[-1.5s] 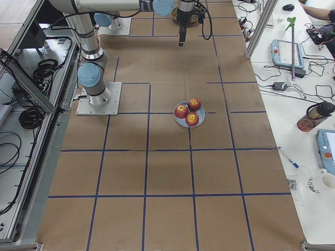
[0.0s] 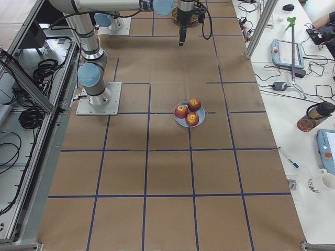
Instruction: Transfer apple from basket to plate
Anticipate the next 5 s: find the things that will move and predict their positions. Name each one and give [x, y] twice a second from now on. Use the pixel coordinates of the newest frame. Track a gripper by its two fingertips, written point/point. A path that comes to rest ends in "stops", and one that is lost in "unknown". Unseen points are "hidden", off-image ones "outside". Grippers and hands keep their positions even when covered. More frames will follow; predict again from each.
robot's left gripper: outside outside outside outside/[179, 4] [187, 4]/[183, 10] [187, 9]/[183, 15] [186, 13]/[182, 18] [185, 15]/[183, 18] [188, 11]/[186, 14] [189, 18]/[188, 22] [187, 36]/[186, 40]

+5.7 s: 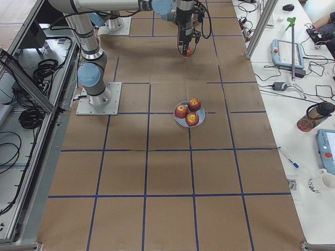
robot's left gripper: [187, 50]/[186, 55] [186, 51]/[185, 56] [187, 49]/[185, 57] [187, 37]/[185, 45] [182, 13]/[180, 21] outside outside outside outside outside outside
robot's right gripper: [181, 34]/[181, 45] [181, 34]/[180, 45] [180, 34]/[180, 45] [180, 34]/[180, 45] [181, 34]/[181, 45] [182, 32]/[182, 42] [184, 28]/[184, 38] [185, 32]/[185, 41] [183, 44]/[183, 52] [183, 49]/[183, 57] [184, 52]/[184, 57]

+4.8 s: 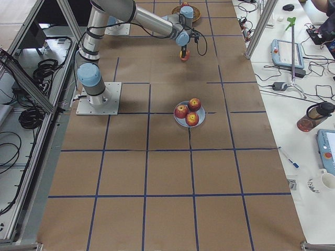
red-yellow apple: [184, 55] [188, 52] [188, 68] [188, 86] [191, 96] [193, 103] [192, 105] stops
robot's right gripper: [183, 52]/[183, 57] [186, 49]/[186, 54] [187, 55]/[189, 61] [185, 79]/[187, 86] [188, 93]/[191, 100] [188, 101]/[191, 108] [186, 102]/[189, 109] [187, 98]/[192, 110] [188, 82]/[194, 95] [179, 56]/[182, 69] [174, 40]/[175, 51]

